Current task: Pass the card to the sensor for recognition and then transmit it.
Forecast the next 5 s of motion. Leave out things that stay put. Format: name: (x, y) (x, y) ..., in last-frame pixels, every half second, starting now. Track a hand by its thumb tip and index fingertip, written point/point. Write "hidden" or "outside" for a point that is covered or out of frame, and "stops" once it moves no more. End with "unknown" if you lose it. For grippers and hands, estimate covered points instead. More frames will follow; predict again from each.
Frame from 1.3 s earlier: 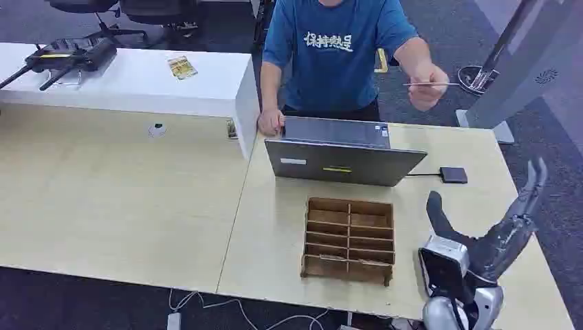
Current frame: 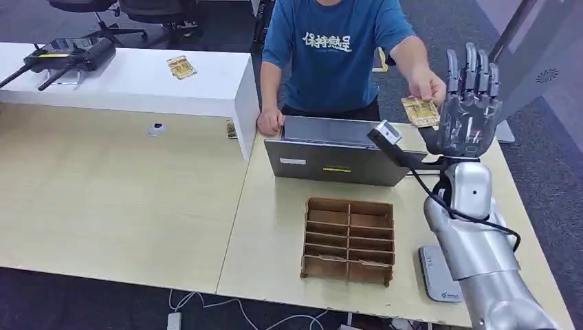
gold card: (421, 111) (428, 112) (435, 113) (442, 114) (457, 118) (472, 121) (496, 142) (509, 187) (500, 226) (494, 240) (480, 254)
robot hand: (423, 126)/(451, 52) (434, 125)/(453, 73) (445, 123)/(456, 93) (456, 122)/(458, 114) (469, 125)/(473, 118) (482, 128)/(488, 121) (509, 149)/(514, 144) (522, 196)/(528, 192) (514, 234)/(520, 230) (507, 249)/(514, 244) (492, 262)/(498, 256)
human hand on the right: (425, 98)/(435, 103) (432, 102)/(441, 107) (439, 106)/(447, 110) (446, 110)/(453, 114) (422, 128)/(430, 132) (398, 145)/(406, 149) stops

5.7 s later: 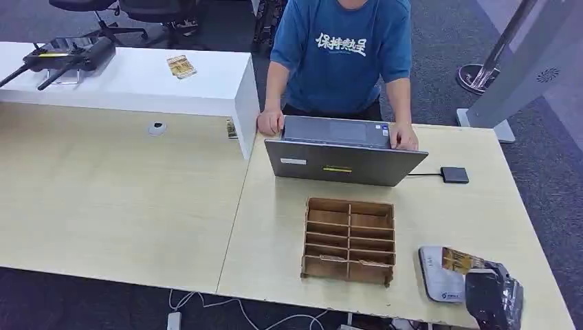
gold card: (463, 262) (454, 261) (445, 260) (438, 260) (442, 248) (449, 232) (471, 167) (473, 123) (471, 81) (455, 66) (379, 65)
silver card reader: (442, 273) (435, 274) (429, 274) (424, 274) stops
robot hand: (475, 271)/(482, 264) (465, 269)/(472, 262) (455, 267)/(462, 260) (447, 265)/(455, 258) (452, 254)/(459, 247) (464, 240)/(469, 234) (486, 175)/(494, 170) (489, 130)/(497, 124) (485, 85)/(494, 78) (465, 74)/(479, 54) (448, 93)/(477, 44)
human hand on the right: (394, 144)/(403, 149) (394, 144)/(403, 149) (394, 144)/(403, 149) (394, 144)/(403, 149) (394, 144)/(403, 149) (394, 144)/(403, 149) (408, 124)/(404, 133) (440, 106)/(437, 132) (447, 76)/(450, 92) (436, 63)/(443, 76) (376, 61)/(378, 73)

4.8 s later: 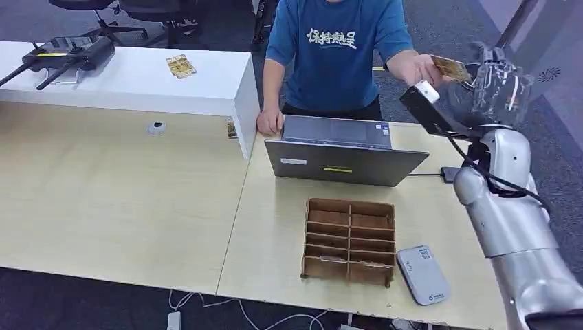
gold card: (449, 67) (275, 60) (237, 66) stops
robot hand: (455, 84)/(475, 46) (438, 106)/(478, 41) (445, 124)/(493, 63) (450, 172)/(503, 119) (455, 220)/(512, 175) (455, 259)/(514, 219) (444, 280)/(501, 238) (427, 290)/(482, 248) (404, 292)/(452, 246) (383, 289)/(419, 239) (370, 286)/(397, 236)
human hand on the right: (435, 62)/(443, 77) (288, 59)/(281, 67) (251, 64)/(245, 73) (304, 94)/(304, 102) (358, 124)/(362, 130) (391, 142)/(397, 147) stops

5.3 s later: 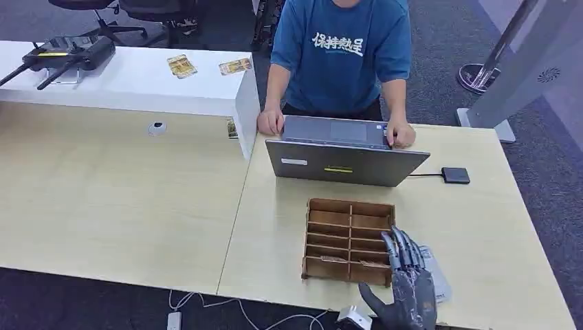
robot hand: (362, 284)/(383, 233) (364, 282)/(382, 232) (367, 285)/(382, 234) (369, 289)/(383, 237) (371, 287)/(383, 235) (369, 284)/(380, 232) (370, 284)/(380, 232) (375, 288)/(382, 236) stops

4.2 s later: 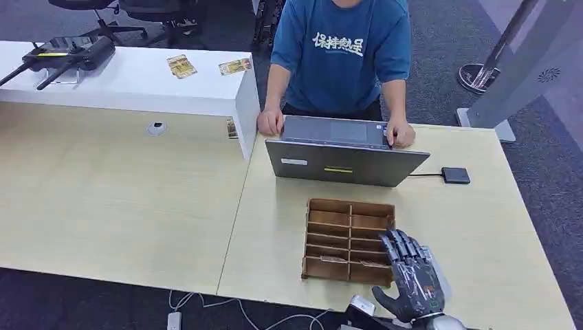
gold card: (374, 264) (374, 264) (374, 264) (374, 264) (374, 264) (374, 264) (377, 266) (380, 265) (380, 262) (397, 254) (430, 247)
robot hand: (375, 289)/(381, 235) (374, 289)/(380, 235) (373, 288)/(378, 235) (372, 288)/(377, 235) (371, 289)/(375, 236) (373, 284)/(375, 243) (377, 271)/(376, 257) (378, 267)/(376, 258) (380, 262)/(378, 254) (400, 254)/(402, 244) (437, 248)/(441, 239)

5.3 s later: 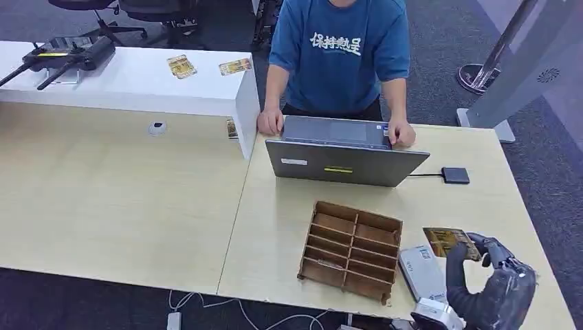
gold card: (452, 243) (446, 214) (440, 184) (435, 154) (423, 117) (412, 93) (406, 91) (403, 94) (387, 76) (286, 66) (236, 68)
robot hand: (460, 245)/(465, 236) (455, 215)/(461, 205) (450, 184)/(456, 175) (445, 153)/(451, 144) (430, 115)/(438, 107) (416, 90)/(424, 81) (409, 88)/(416, 77) (405, 90)/(412, 79) (394, 102)/(421, 59) (382, 118)/(432, 52) (389, 131)/(453, 70)
human hand on the right: (393, 141)/(399, 146) (395, 124)/(402, 134) (397, 107)/(406, 122) (400, 90)/(409, 110) (386, 98)/(399, 106) (385, 97)/(399, 92) (382, 95)/(395, 89) (382, 97)/(393, 91) (370, 77)/(382, 71) (292, 62)/(297, 68) (272, 68)/(276, 77)

